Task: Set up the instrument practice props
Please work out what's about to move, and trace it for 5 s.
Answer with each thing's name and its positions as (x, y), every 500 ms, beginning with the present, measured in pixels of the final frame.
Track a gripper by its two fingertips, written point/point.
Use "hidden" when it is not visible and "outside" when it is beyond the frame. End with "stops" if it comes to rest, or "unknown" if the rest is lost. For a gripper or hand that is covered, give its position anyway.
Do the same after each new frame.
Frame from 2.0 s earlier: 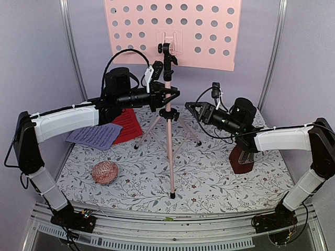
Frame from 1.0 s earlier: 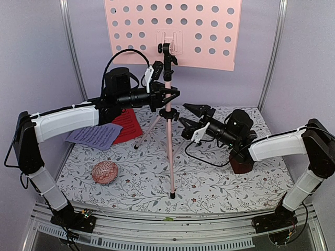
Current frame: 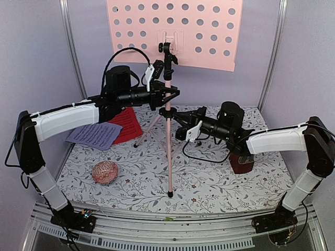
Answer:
robot's right gripper: (174, 117)/(175, 115) (174, 118)/(175, 115) (177, 117)/(178, 116) (177, 115)/(177, 116) (177, 112)/(177, 117) (187, 96)/(189, 104) (187, 112)/(195, 102) (182, 126)/(187, 110) (178, 122)/(180, 110) (176, 120)/(176, 116) (175, 118)/(176, 116)

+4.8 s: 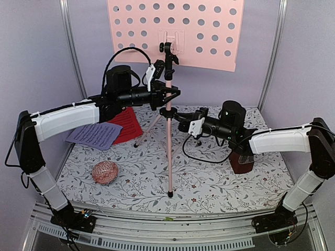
robot's left gripper: (178, 91)/(180, 93) (178, 91)/(180, 93) (177, 90)/(179, 93) (178, 91)/(180, 93) (175, 89)/(177, 91) (172, 87)/(175, 89) (165, 92)/(175, 97) (153, 109)/(165, 117) (152, 116)/(161, 124) (159, 124)/(163, 129) (160, 129)/(161, 131)
robot's right gripper: (175, 118)/(176, 116) (176, 118)/(176, 116) (174, 116)/(175, 117) (176, 106)/(176, 119) (178, 126)/(190, 127) (169, 151)/(186, 144) (171, 149)/(190, 142) (173, 146)/(193, 140) (178, 144)/(197, 139) (180, 144)/(197, 138) (185, 136)/(202, 130)

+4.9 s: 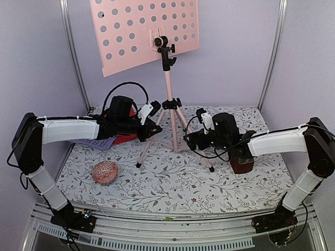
pink music stand: (165, 79) (170, 82) (170, 82) (173, 82) (174, 82) (174, 82) (174, 81) (177, 77) (177, 77) (181, 79) (173, 79)
robot's left gripper: (160, 129)/(161, 130) (165, 134)/(167, 135) (172, 133)/(174, 134) (173, 135)/(184, 137) (152, 118)/(166, 120) (154, 105)/(162, 113) (163, 111)/(168, 118) (167, 112)/(168, 114) (164, 117)/(165, 119) (163, 127)/(165, 129) (159, 129)/(162, 130)
robot's right gripper: (185, 137)/(203, 131) (186, 131)/(202, 125) (181, 122)/(195, 114) (183, 113)/(197, 105) (191, 114)/(208, 109) (174, 131)/(192, 127) (169, 140)/(188, 136) (171, 139)/(190, 137) (181, 136)/(198, 133) (186, 133)/(200, 128) (182, 128)/(195, 120)

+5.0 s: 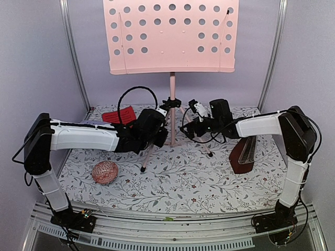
lavender music sheet: (95, 134) (95, 134) hidden (95, 134) (95, 134) (95, 134) (96, 133) (97, 124) (100, 110) (112, 118) (126, 121)
robot's left gripper: (159, 129)/(162, 130) (158, 127)/(166, 131) (141, 123)/(155, 124) (104, 140)/(115, 132) (82, 145)/(87, 135) (86, 144)/(89, 136) (88, 142)/(88, 141) (84, 124)/(84, 124) (95, 111)/(95, 111) (101, 126)/(101, 126) (100, 132)/(100, 132)
robot's right gripper: (182, 128)/(195, 120) (189, 121)/(203, 115) (201, 117)/(215, 112) (205, 116)/(219, 115) (207, 113)/(219, 113) (209, 114)/(221, 114) (210, 115)/(222, 115) (208, 117)/(220, 116) (195, 120)/(204, 117) (174, 133)/(179, 127) (154, 133)/(157, 127)

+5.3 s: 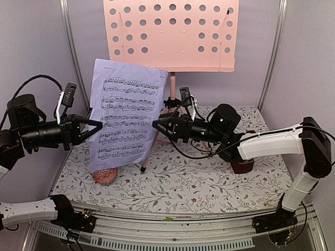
lavender music sheet: (127, 115) (136, 106) (156, 57) (161, 45) (165, 34) (167, 27) (164, 26) (162, 26) (151, 28) (146, 29) (143, 30)
robot's left gripper: (103, 125)/(103, 125) (110, 116)/(110, 116) (119, 93)/(124, 94) (114, 45)/(119, 43) (121, 35)/(125, 33) (125, 37)/(127, 36) (129, 37)/(129, 37) (130, 37)/(130, 37) (132, 36)/(132, 36) (134, 36)/(135, 36) (135, 36)/(135, 36)
robot's right gripper: (153, 124)/(154, 119) (157, 102)/(157, 101) (176, 48)/(176, 48) (196, 12)/(196, 12) (189, 8)/(189, 8) (188, 6)/(188, 6) (183, 8)/(183, 8) (182, 8)/(182, 8) (171, 10)/(171, 10) (165, 13)/(165, 13) (162, 13)/(162, 13)

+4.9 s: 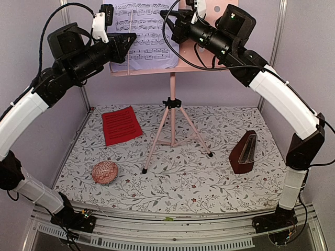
red music sheet: (121, 125) (121, 125) (121, 125) (121, 125) (121, 125) (121, 125) (121, 125) (122, 125) (125, 127) (109, 118) (102, 115)
robot's left gripper: (135, 36)/(135, 36) (135, 38)/(140, 38) (129, 42)/(136, 42) (97, 53)/(104, 50) (78, 87)/(87, 81) (94, 114)/(102, 109) (100, 115)/(110, 111) (103, 120)/(110, 117) (108, 120)/(108, 120) (97, 93)/(97, 93) (93, 88)/(93, 88)
robot's right gripper: (162, 13)/(162, 13) (159, 15)/(163, 13) (156, 20)/(170, 14) (170, 29)/(189, 23) (182, 62)/(199, 54) (184, 106)/(199, 97) (185, 118)/(200, 109) (184, 123)/(199, 115) (185, 130)/(199, 122) (185, 128)/(199, 119) (182, 124)/(192, 115)

